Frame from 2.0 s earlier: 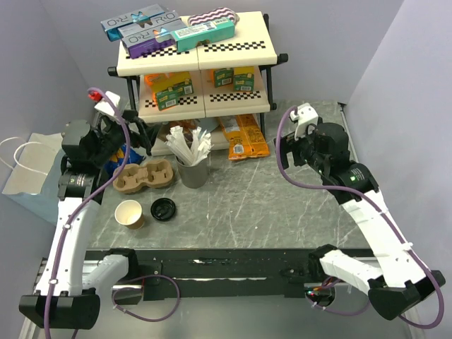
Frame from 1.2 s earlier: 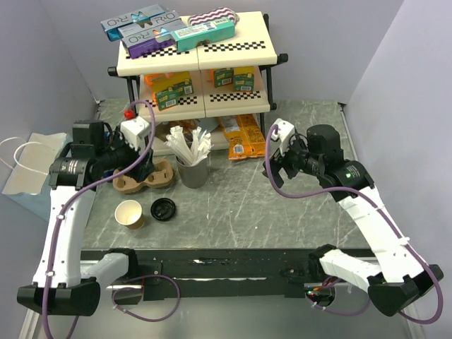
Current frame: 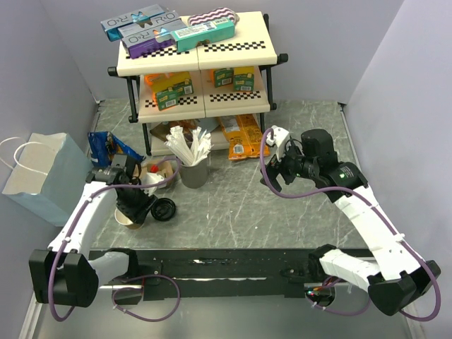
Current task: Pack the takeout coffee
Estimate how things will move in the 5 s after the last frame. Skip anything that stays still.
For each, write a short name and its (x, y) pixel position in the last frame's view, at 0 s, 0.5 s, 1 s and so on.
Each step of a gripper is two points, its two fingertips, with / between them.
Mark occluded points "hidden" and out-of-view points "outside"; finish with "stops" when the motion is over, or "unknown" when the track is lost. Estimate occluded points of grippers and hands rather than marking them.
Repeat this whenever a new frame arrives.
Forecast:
brown paper cup: (130, 215) (131, 216) (162, 183) (227, 182) hidden (261, 197) stops
robot's left gripper: (134, 215)/(143, 223) (138, 222)/(138, 222) (159, 189)/(159, 189) (232, 195)/(232, 195) (257, 201)/(257, 201) (257, 205)/(257, 205) (259, 206)/(259, 206) (259, 206)/(259, 206) (259, 204)/(257, 208) (270, 191)/(267, 203) (207, 174)/(209, 197)
robot's right gripper: (261, 180)/(275, 159) (261, 182)/(275, 161) (267, 173)/(285, 155) (294, 143)/(319, 135) (313, 131)/(341, 122) (304, 129)/(329, 121) (301, 130)/(325, 123) (300, 131)/(324, 124) (300, 131)/(324, 124) (300, 129)/(323, 122) (296, 132)/(318, 121)

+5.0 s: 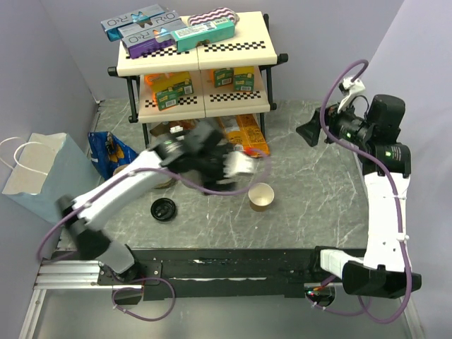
black cup lid: (163, 209) (163, 209) (163, 209) (163, 209) (164, 210) (179, 199) (206, 179) (234, 159) (253, 168) (264, 184) (268, 193)
robot's left gripper: (224, 169)/(224, 193) (174, 206)/(179, 221) (169, 212)/(173, 222) (167, 215)/(171, 224) (168, 218)/(170, 222) (170, 221)/(171, 223) (203, 203)/(203, 204) (230, 174)/(230, 176) (255, 172)/(255, 173) (263, 191)/(263, 192) (267, 199)/(266, 200)
robot's right gripper: (298, 128)/(320, 119) (286, 149)/(306, 133) (286, 151)/(306, 134) (286, 151)/(306, 134) (285, 151)/(305, 135) (282, 156)/(301, 139) (283, 166)/(301, 145) (275, 162)/(290, 142) (292, 143)/(311, 135) (284, 181)/(300, 177) (283, 184)/(300, 181)

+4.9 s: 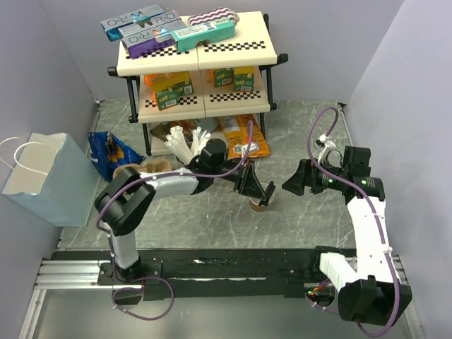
black cup lid: (268, 194) (268, 193) (268, 191) (267, 189) (265, 191) (263, 191) (259, 188) (259, 184) (260, 183) (261, 184) (260, 187)
robot's left gripper: (266, 198)/(266, 199) (267, 199)/(267, 199) (267, 192)/(267, 193) (267, 192)/(267, 193) (264, 194)/(264, 194) (262, 194)/(262, 195) (258, 189)/(258, 189) (259, 188)/(259, 188) (261, 183)/(261, 183) (261, 186)/(261, 186) (260, 189)/(260, 189)
robot's right gripper: (283, 185)/(299, 181) (283, 183)/(299, 180) (282, 185)/(298, 181) (282, 185)/(298, 182) (282, 185)/(298, 182) (282, 184)/(298, 181) (282, 184)/(298, 181) (282, 184)/(297, 182) (282, 181)/(297, 179) (281, 181)/(297, 180) (273, 189)/(284, 176)

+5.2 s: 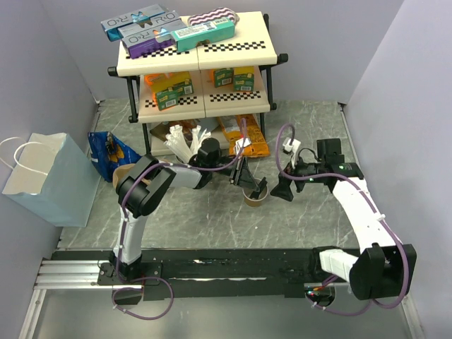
black cup lid: (259, 188) (258, 187) (256, 187) (255, 186) (254, 186) (254, 186) (253, 182) (252, 172) (253, 178) (255, 181) (258, 181)
robot's left gripper: (259, 190)/(259, 190) (259, 191)/(259, 191) (257, 187)/(257, 187) (255, 186)/(255, 187) (243, 181)/(244, 184) (232, 182)/(233, 185) (227, 178)/(229, 181) (225, 176)/(226, 180) (226, 173)/(228, 181) (235, 175)/(238, 183) (244, 177)/(247, 186)
robot's right gripper: (271, 192)/(280, 175) (267, 194)/(275, 175) (265, 193)/(272, 172) (264, 195)/(267, 173) (265, 200)/(260, 185) (263, 199)/(259, 190) (263, 195)/(261, 192) (256, 184)/(256, 182) (252, 178)/(252, 177) (260, 175)/(260, 176) (263, 172)/(263, 173)

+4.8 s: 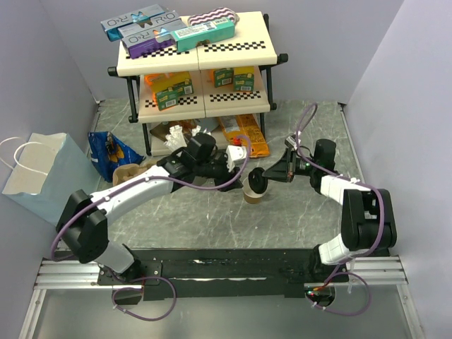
black cup lid: (258, 181) (258, 181) (259, 182) (258, 184) (258, 185) (258, 185) (258, 186) (257, 186) (256, 187) (253, 187) (251, 188)
robot's left gripper: (240, 177)/(243, 186) (250, 175)/(252, 184) (253, 176)/(256, 184) (254, 174)/(257, 183) (254, 175)/(256, 184) (253, 177)/(255, 185) (252, 178)/(254, 187) (250, 181)/(253, 190) stops

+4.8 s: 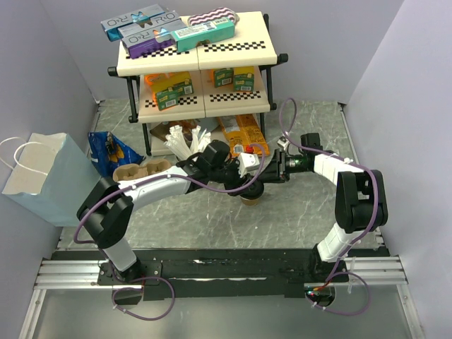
robot's left gripper: (248, 183)/(250, 191) (247, 183)/(250, 192) (247, 183)/(250, 192) (241, 175)/(245, 185) (234, 184)/(242, 193) (233, 182)/(242, 187) (232, 181)/(240, 184) (233, 182)/(240, 185) (230, 185)/(238, 188) (232, 184)/(238, 185) (234, 181)/(239, 182)
robot's right gripper: (258, 178)/(260, 180) (258, 178)/(261, 181) (256, 180)/(260, 182) (259, 169)/(263, 171) (257, 177)/(263, 179) (256, 182)/(262, 185) (251, 186)/(257, 188) (250, 188)/(256, 190) (249, 189)/(254, 191) stops

